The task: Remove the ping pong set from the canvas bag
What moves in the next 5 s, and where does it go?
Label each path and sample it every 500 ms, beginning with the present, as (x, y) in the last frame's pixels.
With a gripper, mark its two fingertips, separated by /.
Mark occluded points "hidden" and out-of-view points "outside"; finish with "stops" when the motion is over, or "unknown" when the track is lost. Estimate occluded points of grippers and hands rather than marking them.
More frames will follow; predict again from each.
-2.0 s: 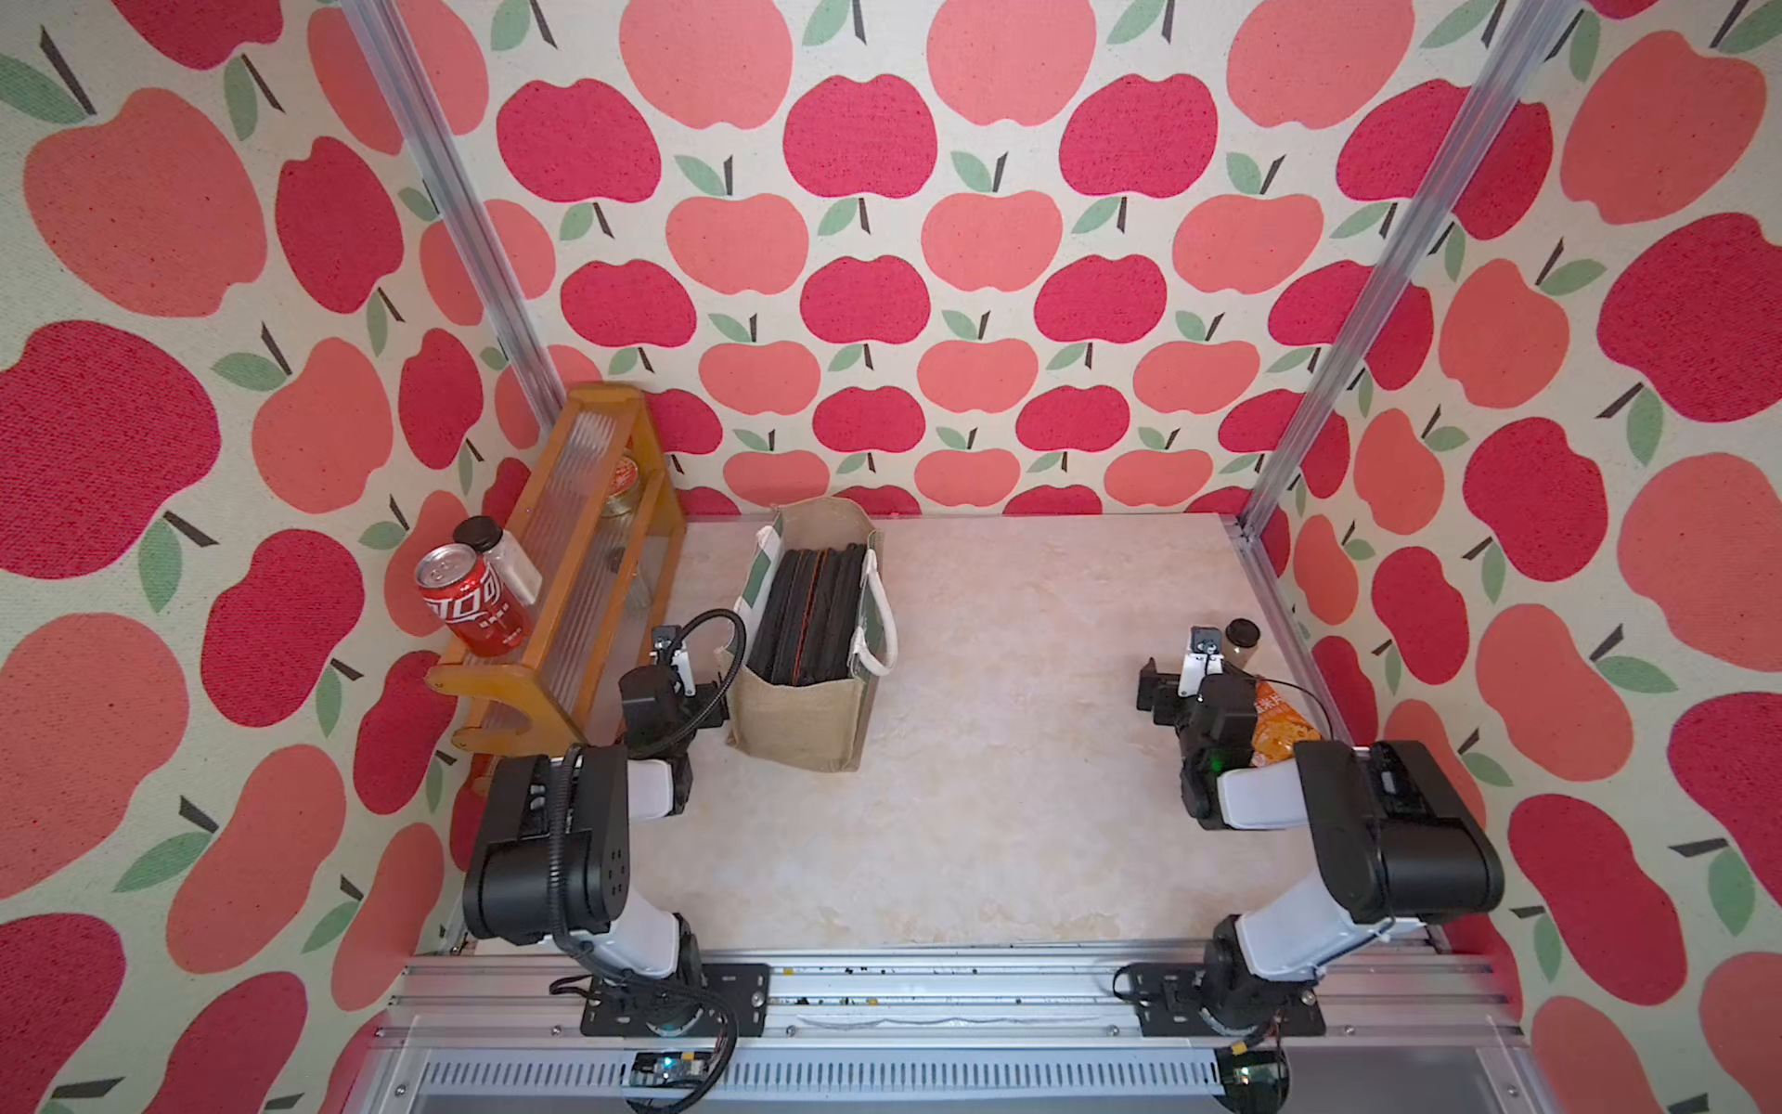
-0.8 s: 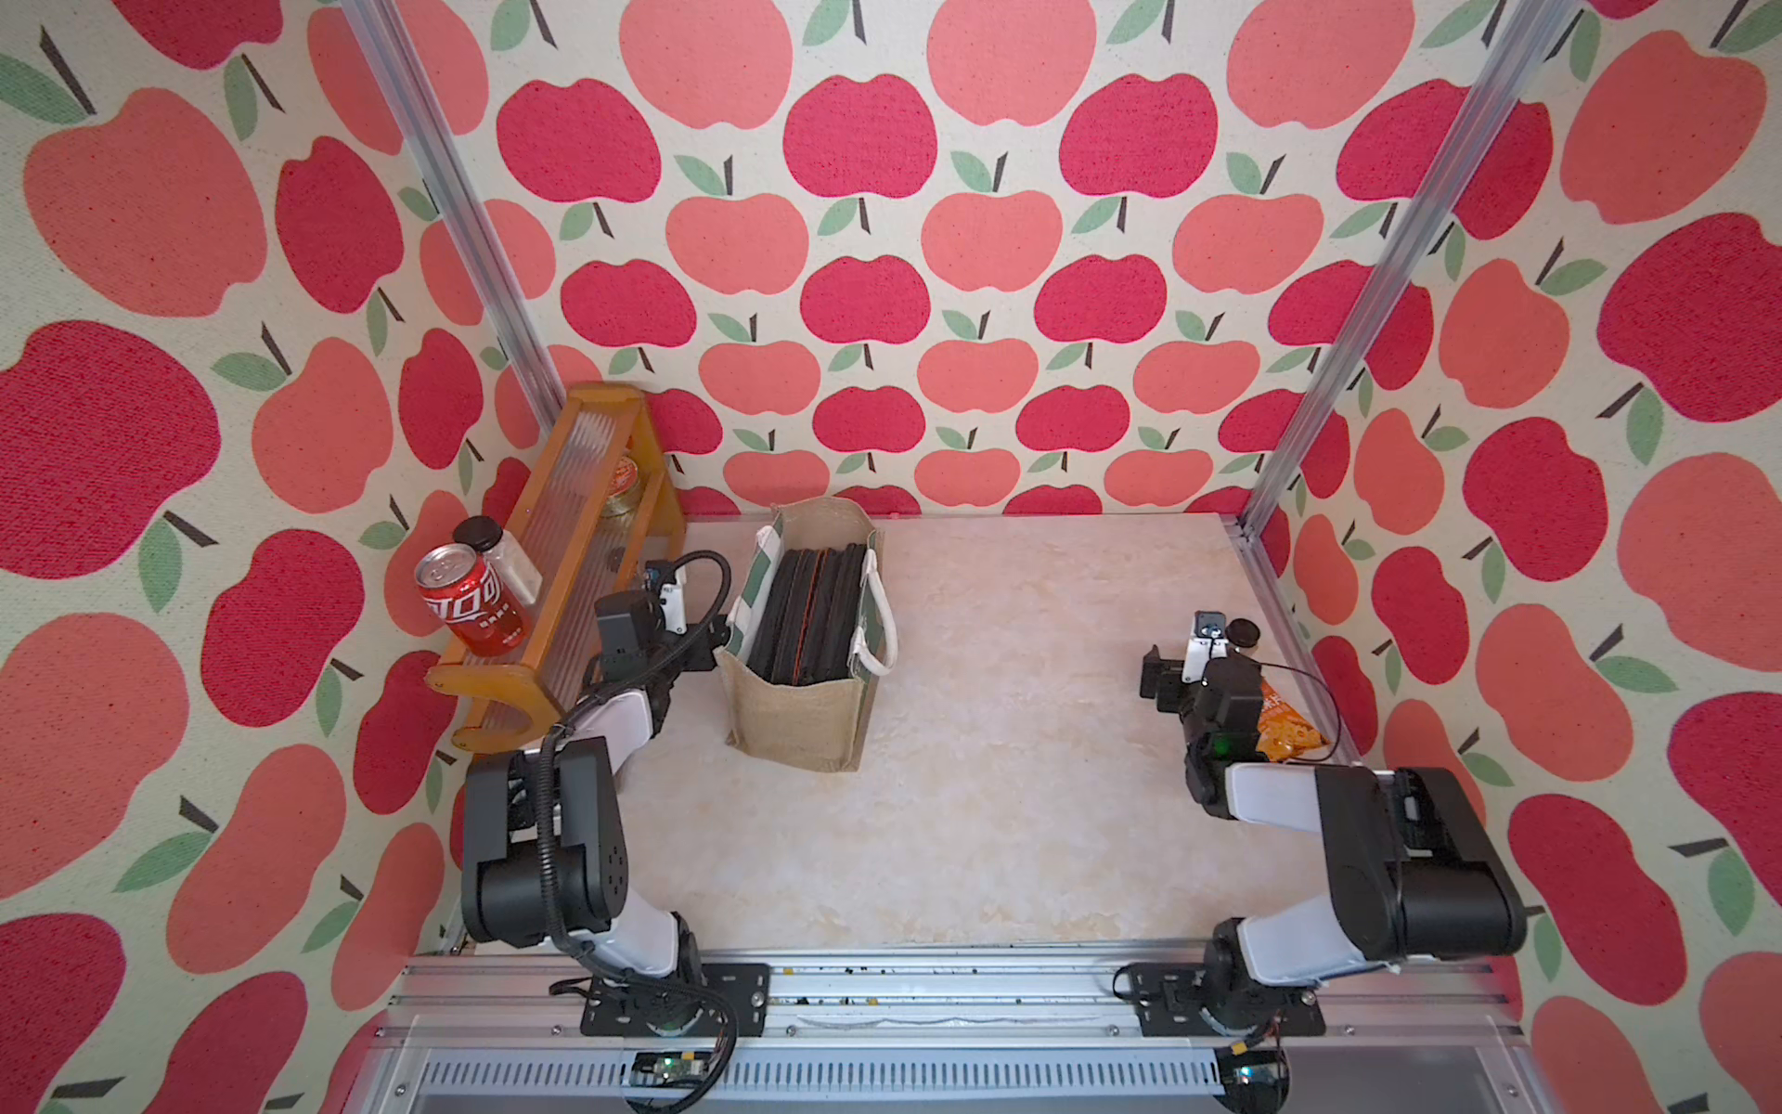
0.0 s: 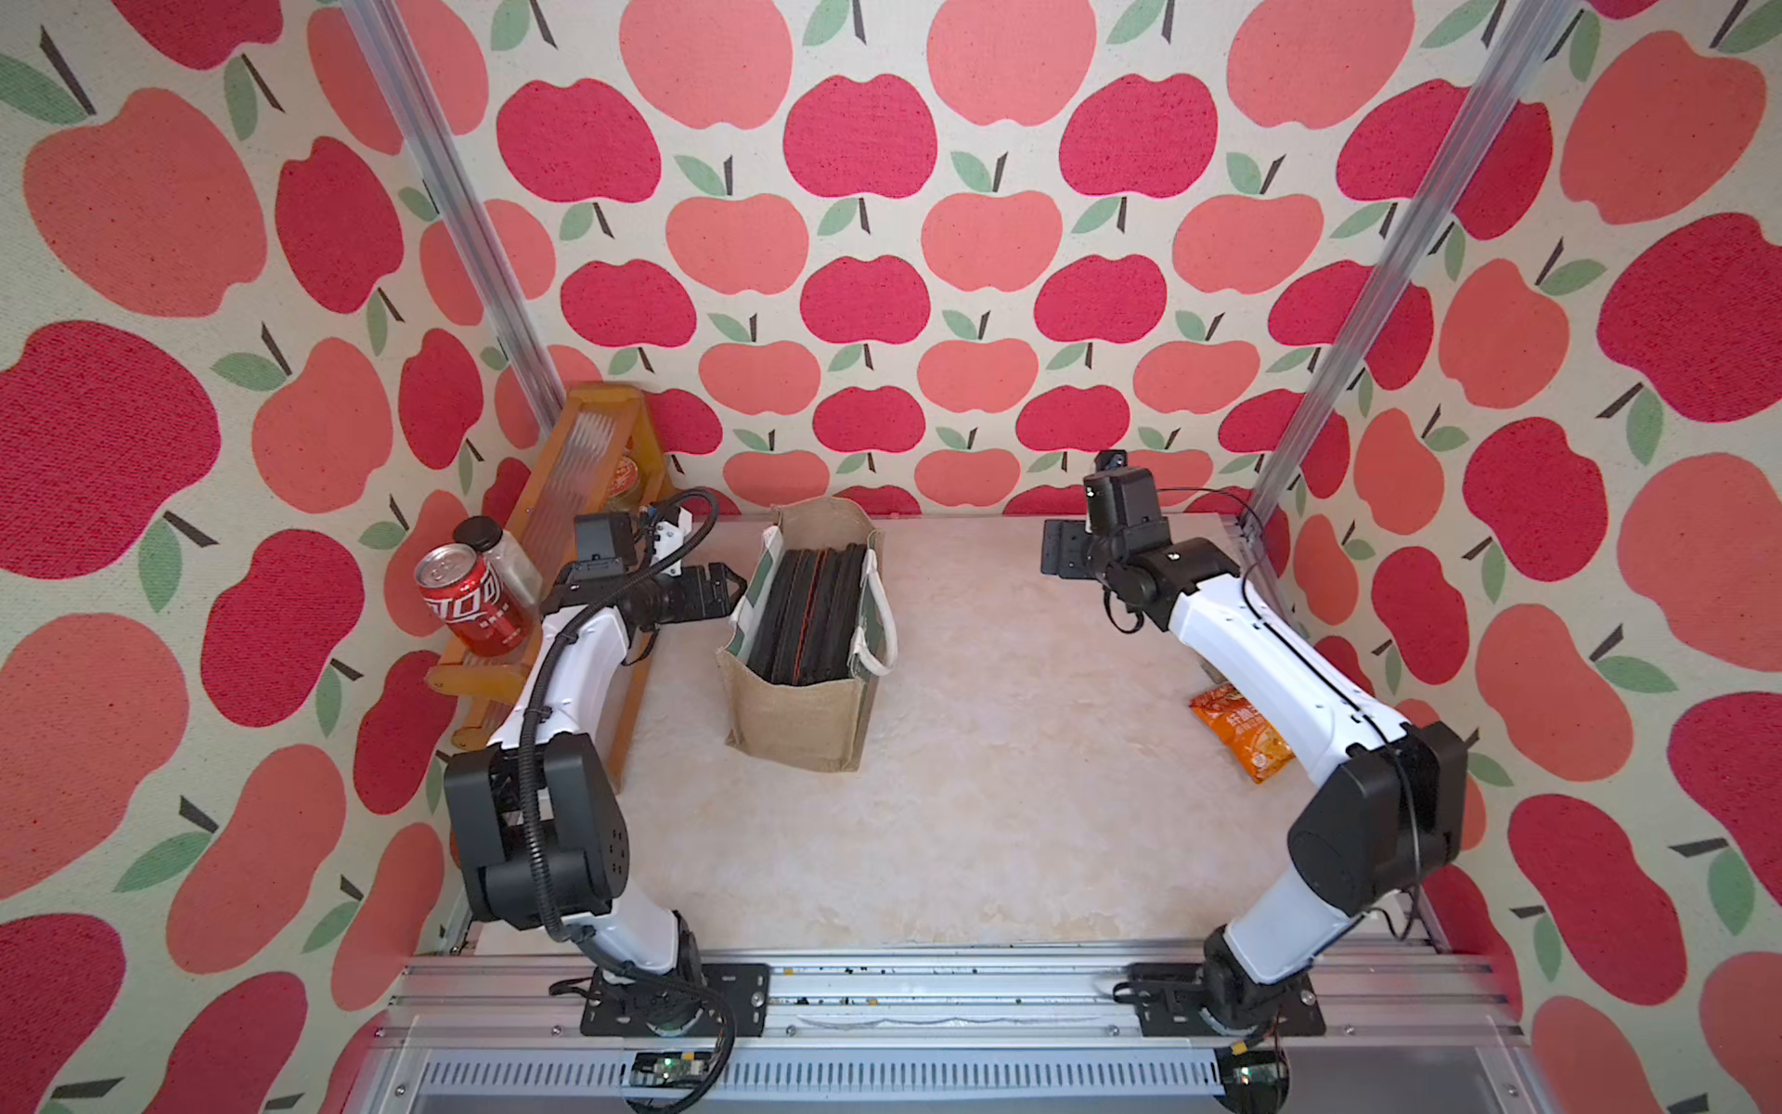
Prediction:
beige canvas bag: (807, 638) (807, 638) (807, 638) (807, 638) (815, 640) (827, 645) (834, 648) (840, 649) (850, 651) stops
clear case with red paddle: (838, 618) (838, 618) (838, 618) (838, 618) (843, 620) (855, 622) (866, 624) (875, 624) (882, 619) (881, 616) (875, 601)
paddle case with orange balls: (816, 615) (816, 615) (816, 615) (816, 615) (822, 617) (834, 618) (844, 618) stops
rounded case with red paddle: (794, 613) (794, 613) (794, 613) (794, 613) (800, 615) (812, 617) (822, 616) stops
robot's left gripper: (696, 592)/(744, 585) (718, 564)/(762, 560) (747, 571)/(781, 576) (758, 581)/(760, 581) (777, 583)/(778, 583) (795, 588)/(797, 589) (804, 586)/(805, 587) stops
robot's right gripper: (1052, 538)/(1119, 541) (904, 510)/(959, 506) (814, 564)/(860, 555) (794, 596)/(835, 586) (832, 619)/(875, 609) (839, 617)/(879, 610) (863, 621)/(890, 616) (875, 623)/(897, 619) (871, 625)/(884, 624) (872, 616)/(877, 616) (873, 600)/(878, 598)

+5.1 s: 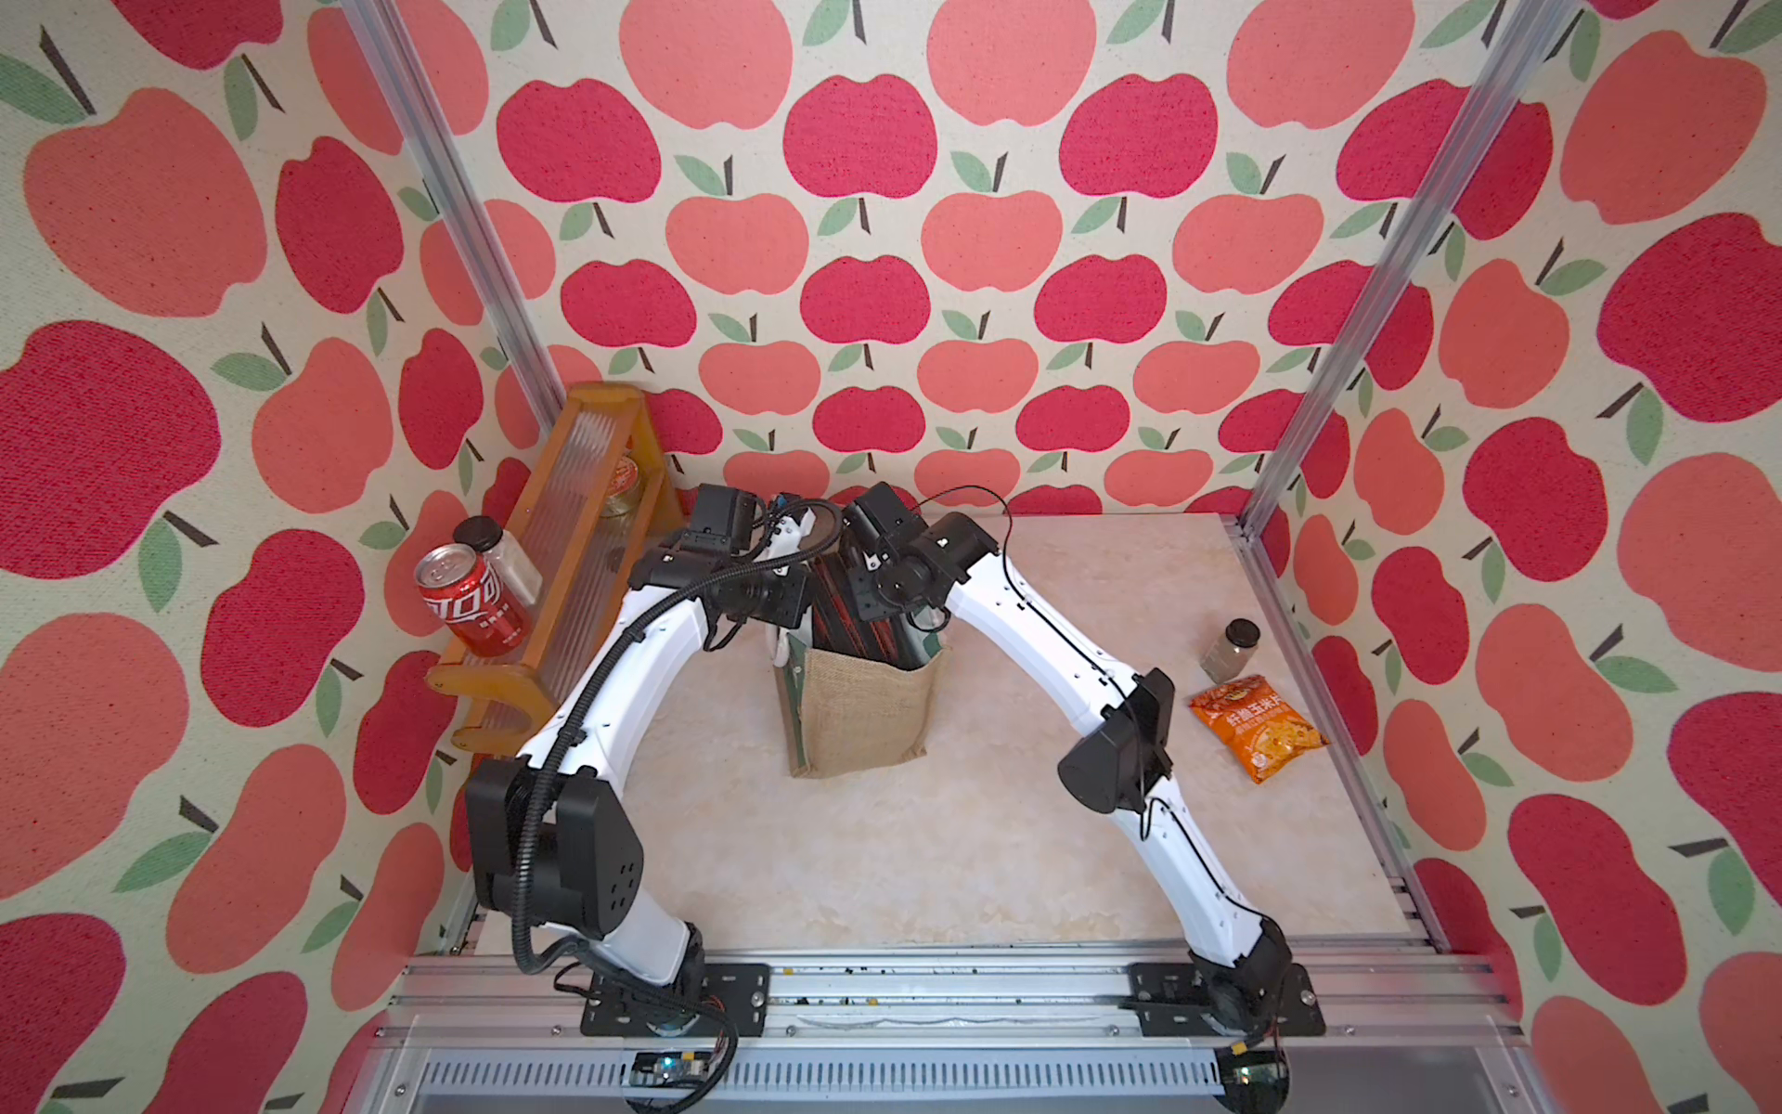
beige canvas bag: (855, 652) (840, 644) (829, 637) (819, 633) stops
clear case with red paddle: (874, 599) (862, 537) (869, 482) (925, 458) (968, 481) (957, 511) (941, 537) (939, 556) stops
robot's left gripper: (808, 597)/(809, 597) (793, 594)/(794, 594) (777, 590)/(778, 591) (758, 589)/(760, 589) (758, 591)/(759, 592) (751, 594)/(753, 595) (741, 596)/(742, 597) (741, 597)/(743, 597) (753, 598)/(754, 599) (757, 598)/(758, 599) (742, 601)/(764, 607)
robot's right gripper: (871, 596)/(876, 594) (863, 507)/(868, 505) (874, 450)/(880, 448) (947, 421)/(951, 422) (1003, 454)/(1007, 456) (981, 503)/(983, 506) (966, 510)/(968, 513) (958, 530)/(960, 533) (951, 532)/(958, 547) (977, 526)/(994, 551) (944, 496)/(978, 510)

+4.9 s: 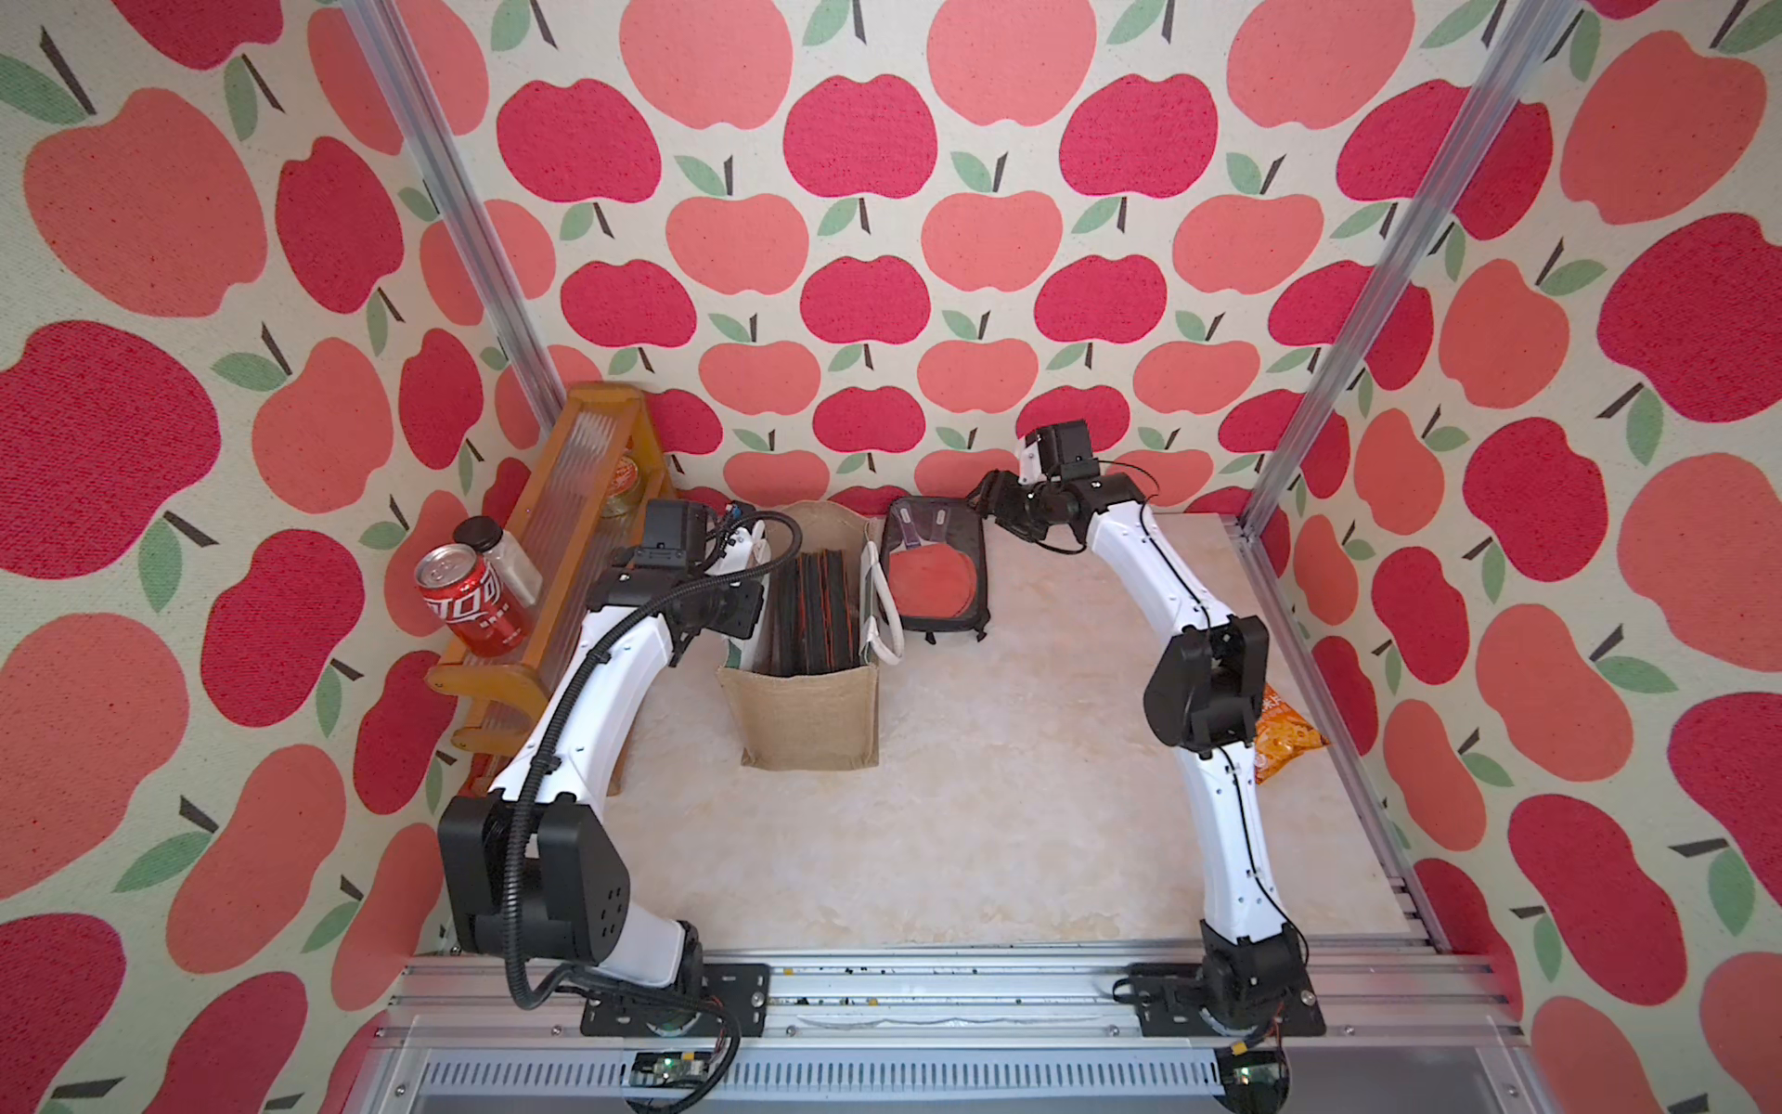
robot's left gripper: (744, 599)/(761, 604) (756, 609)/(757, 610) (756, 608)/(757, 608) (760, 606)/(762, 606) (765, 605)/(766, 605) (770, 605)/(771, 606) (778, 605)/(779, 606) (784, 605)/(786, 605) (788, 604)/(789, 604) (790, 603)/(791, 604) (772, 600)/(773, 601)
robot's right gripper: (963, 502)/(995, 519) (873, 498)/(905, 500) (801, 551)/(829, 548) (807, 596)/(837, 591) (828, 597)/(856, 594) (837, 596)/(863, 593) (838, 602)/(863, 599) (841, 613)/(865, 610) (836, 629)/(864, 625) stops

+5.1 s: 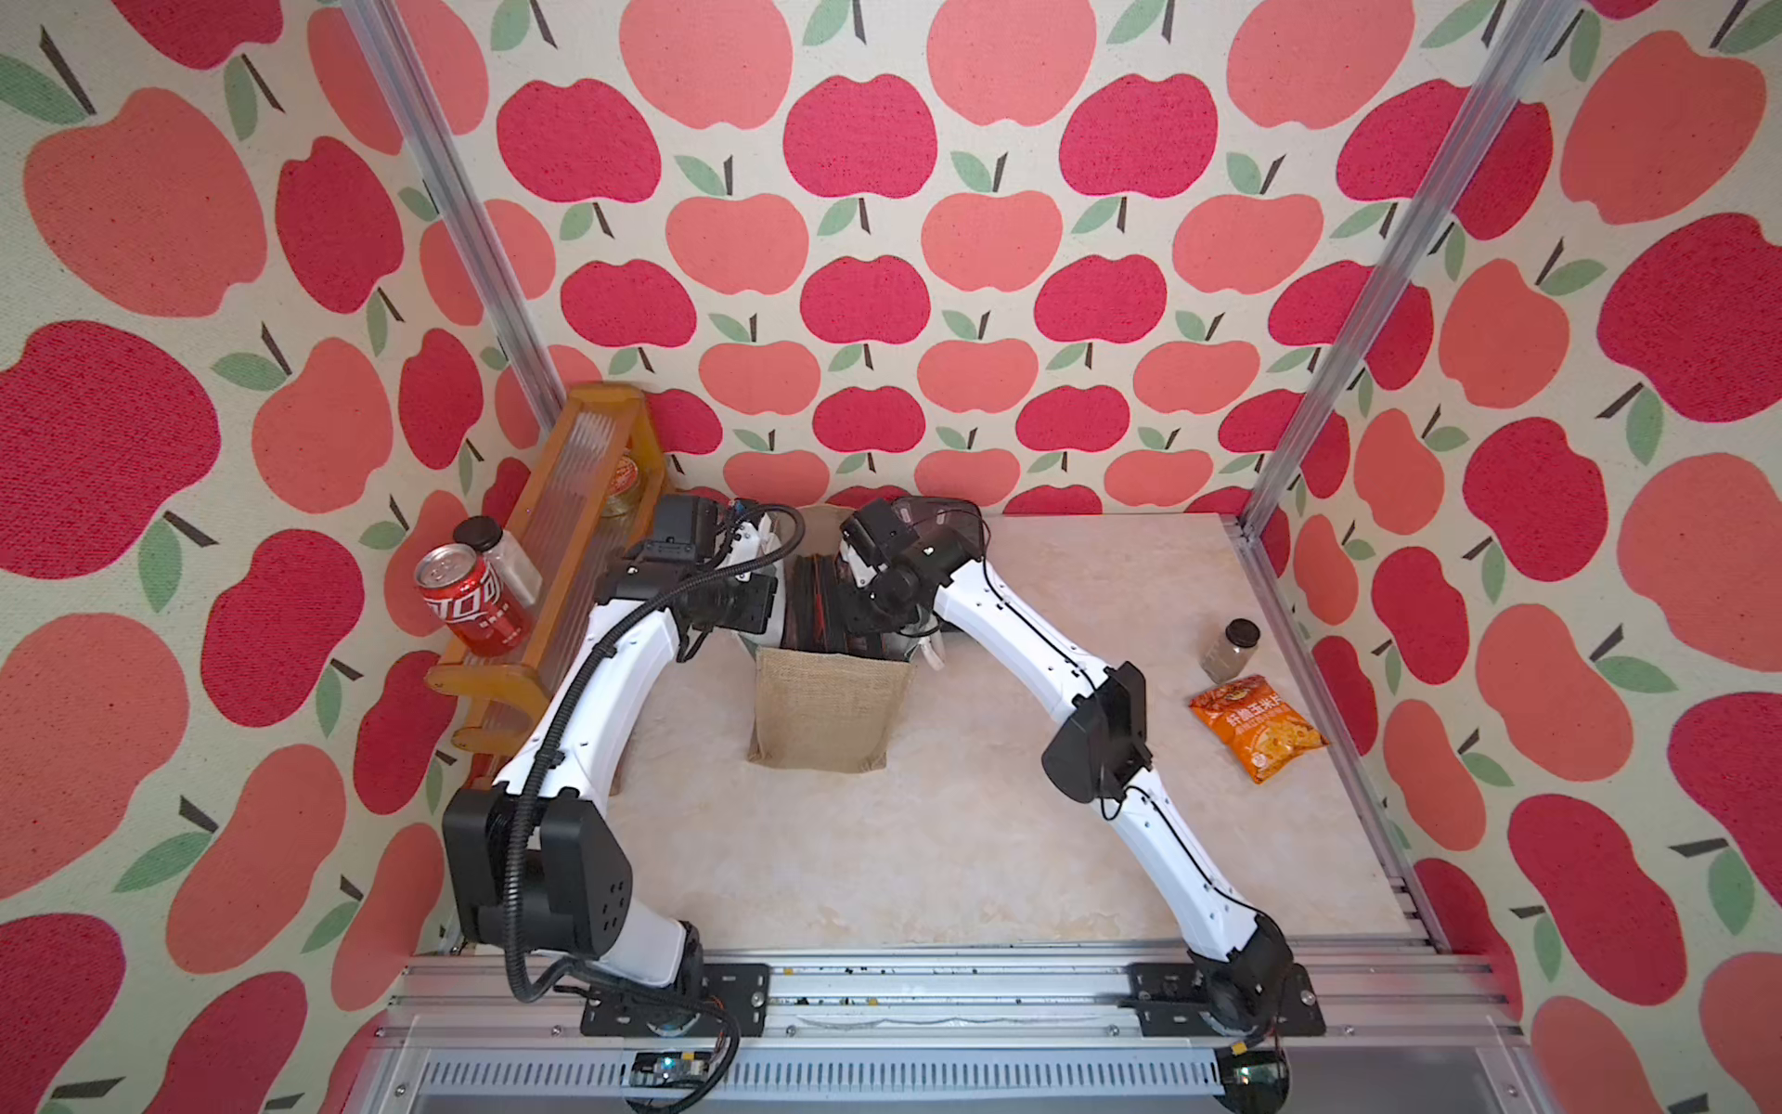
paddle case with orange balls: (858, 610) (856, 605) (852, 599) (846, 595) (851, 546) (863, 468) (928, 462) (1036, 473) (1079, 501) (1061, 538) (1049, 551)
robot's left gripper: (765, 601)/(766, 601) (761, 599)/(763, 599) (766, 597)/(767, 597) (802, 611)/(804, 611) (782, 604)/(784, 604) (750, 604)/(752, 604) (776, 612)/(777, 612) (772, 613)/(774, 613) (755, 608)/(756, 609) stops
robot's right gripper: (842, 625)/(862, 622) (839, 610)/(858, 607) (833, 602)/(851, 598) (825, 596)/(845, 591) (829, 559)/(848, 552) (860, 448)/(882, 443) (925, 433)/(947, 429) (1036, 453)/(1057, 454) (1083, 479)/(1100, 484) (1069, 518)/(1081, 525) (1056, 535)/(1066, 543)

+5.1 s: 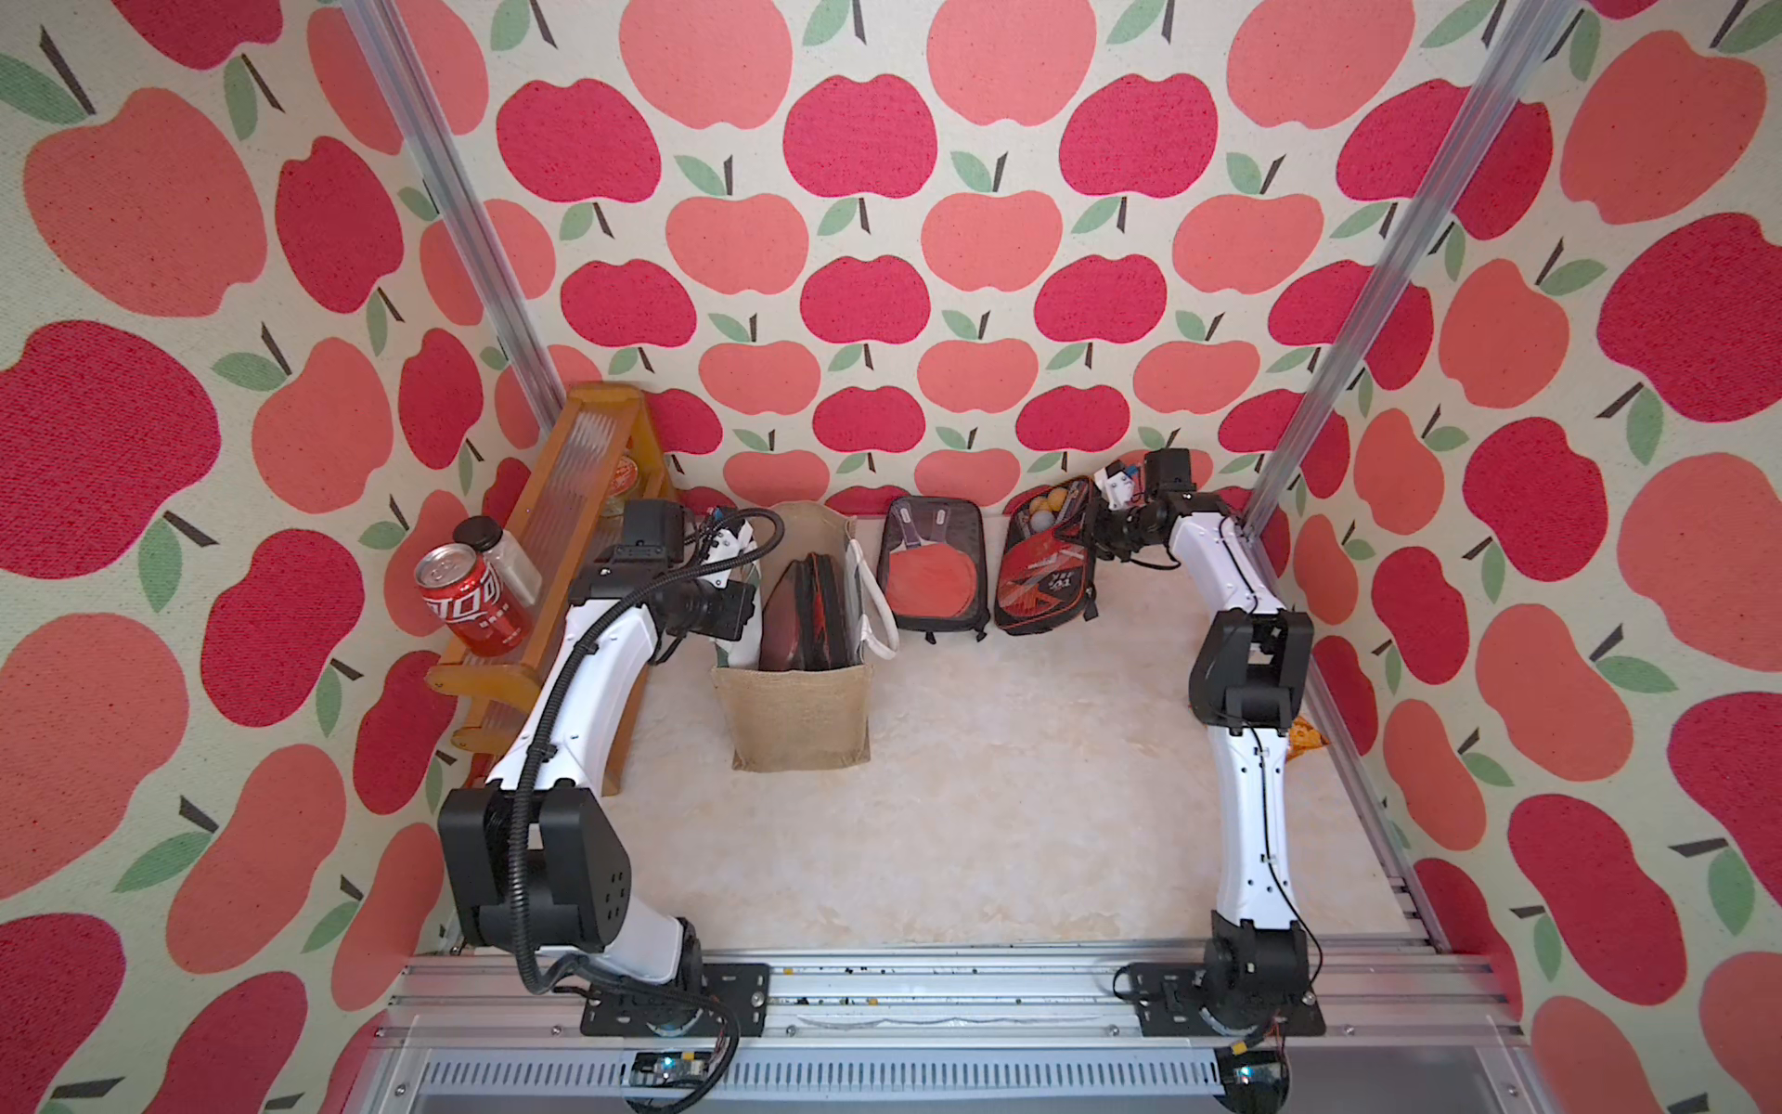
robot's right gripper: (1055, 532)/(1066, 539) (1066, 533)/(1080, 548) (1070, 512)/(1090, 532) (1071, 510)/(1091, 531) (1037, 520)/(1065, 536) (936, 493)/(974, 497) (861, 520)/(884, 521) (813, 568)/(836, 566) (810, 608)/(833, 606) (797, 608)/(827, 607) (794, 607)/(823, 607)

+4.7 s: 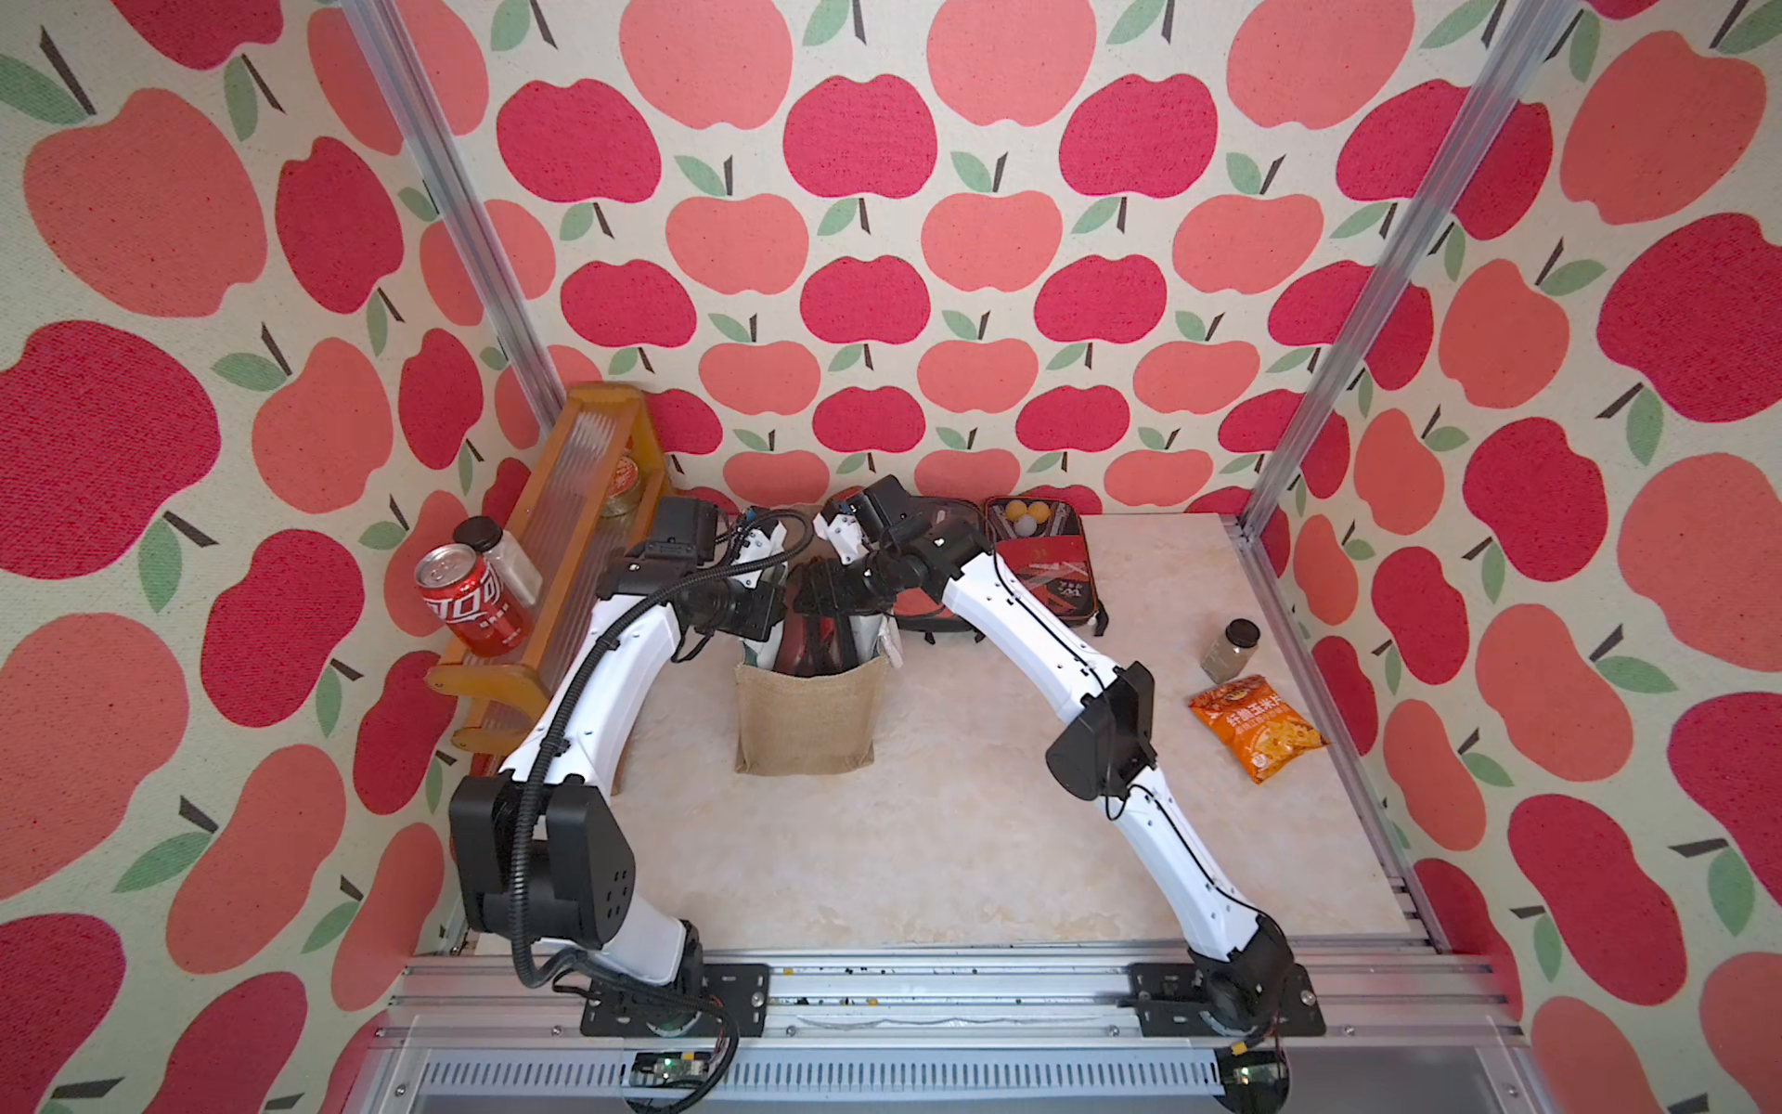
rounded case with red paddle: (807, 618) (809, 618) (813, 618) (810, 618) (810, 618) (808, 612) (809, 602) (815, 585) (826, 561) (863, 507) (903, 474)
robot's left gripper: (784, 612)/(785, 612) (787, 612)/(789, 612) (795, 612)/(796, 612) (794, 618)/(795, 618) (792, 618)/(794, 618) (776, 609)/(777, 609) (766, 605)/(767, 605) (765, 605)/(766, 605) (765, 604)/(766, 605) (764, 605)/(765, 605) (749, 602)/(751, 602)
robot's right gripper: (793, 608)/(823, 607) (799, 609)/(829, 608) (794, 618)/(825, 616) (782, 622)/(801, 619) (796, 622)/(799, 622) (805, 612)/(808, 611) (822, 581)/(825, 580) (828, 555)/(831, 554) (842, 515)/(845, 514) (882, 459)/(886, 458) (923, 429)/(926, 428)

